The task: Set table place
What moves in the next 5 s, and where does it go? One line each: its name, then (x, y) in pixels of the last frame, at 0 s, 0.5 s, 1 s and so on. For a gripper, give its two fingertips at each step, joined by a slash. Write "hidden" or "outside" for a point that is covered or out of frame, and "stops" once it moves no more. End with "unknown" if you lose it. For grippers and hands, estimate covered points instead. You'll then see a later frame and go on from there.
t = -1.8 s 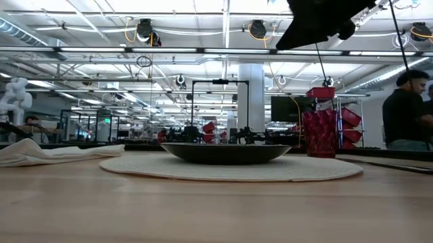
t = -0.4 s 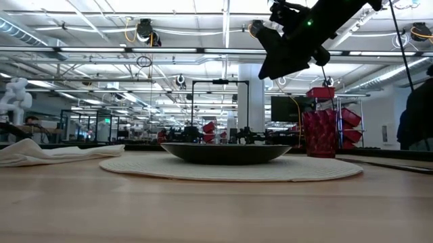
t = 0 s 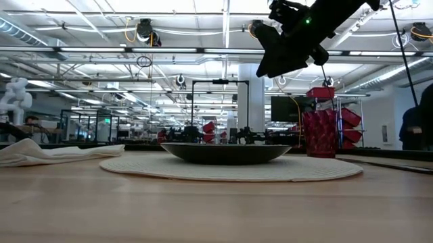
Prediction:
fork with dark handle: hidden hidden hidden hidden hidden (55, 74) (132, 43) (193, 20) (192, 18) (189, 10) (190, 9)
robot's right gripper: (258, 76)/(268, 77) (258, 76)/(268, 77) (257, 76)/(267, 77) (257, 76)/(267, 77) (240, 47)/(248, 50) (182, 15)/(188, 27) (114, 1)/(127, 19) outside outside outside outside

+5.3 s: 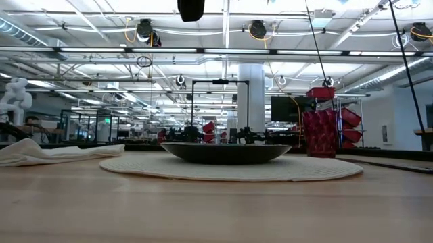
fork with dark handle: (191, 9) (159, 29) (127, 49) (132, 52) (131, 59) (129, 67) (115, 56) (65, 71) (44, 114) (44, 136) (46, 139)
robot's left gripper: outside outside outside (167, 25)/(168, 13) (187, 82)/(192, 78) (189, 82)/(192, 77) (186, 81)/(186, 81) (113, 87)/(113, 87) (84, 130)/(84, 130) (89, 143)/(89, 143) (87, 146)/(87, 146)
robot's right gripper: outside outside (171, 95)/(171, 95) (203, 80)/(203, 80) (195, 70)/(195, 70) (195, 70)/(195, 70) (195, 69)/(195, 69) (203, 9)/(211, 21) outside outside outside

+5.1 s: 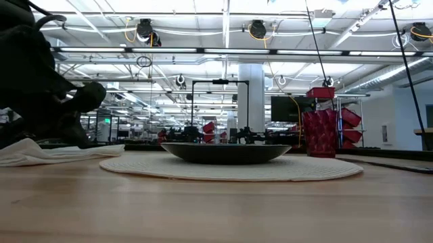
fork with dark handle: (46, 139) (48, 140) (53, 145) (64, 148) stops
robot's left gripper: (88, 146)/(88, 146) (89, 148)/(92, 147) (83, 149)/(93, 145) (88, 141)/(98, 139) (86, 150)/(95, 150) (77, 155)/(86, 156) (75, 148)/(83, 149) (59, 119)/(61, 119) outside outside outside

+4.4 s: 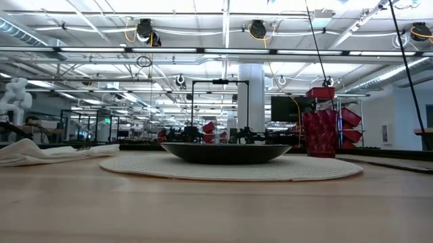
robot's left gripper: outside outside outside outside outside outside outside (91, 5)/(91, 5) outside outside outside

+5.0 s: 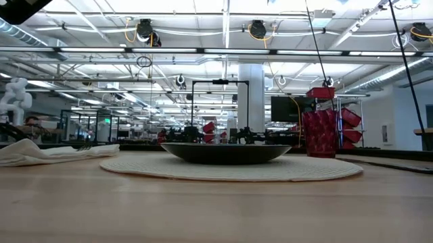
metal spoon: hidden hidden hidden hidden (41, 46) (303, 59) (349, 80) (389, 106) (399, 125) (395, 139) (395, 156)
robot's right gripper: outside outside outside outside outside (326, 23)/(326, 23) (396, 43)/(396, 43) (414, 56)/(414, 56) (424, 94)/(424, 94) (432, 117)/(432, 116) outside

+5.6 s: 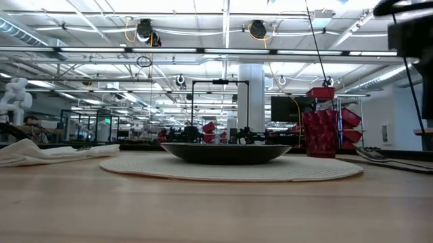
robot's left gripper: outside outside (135, 16)/(133, 6) (168, 26)/(171, 21) outside (120, 13)/(120, 5) (112, 32)/(110, 26) (106, 53)/(104, 46) (105, 51)/(97, 43) (109, 53)/(102, 46) (109, 53)/(102, 46)
robot's right gripper: outside (363, 55)/(363, 56) (281, 54)/(283, 56) (258, 36)/(259, 39) (298, 20)/(298, 23) (319, 46)/(319, 46) (328, 37)/(328, 37) (337, 30)/(337, 30) (336, 43)/(336, 43) (335, 52)/(335, 52) (335, 54)/(335, 54)

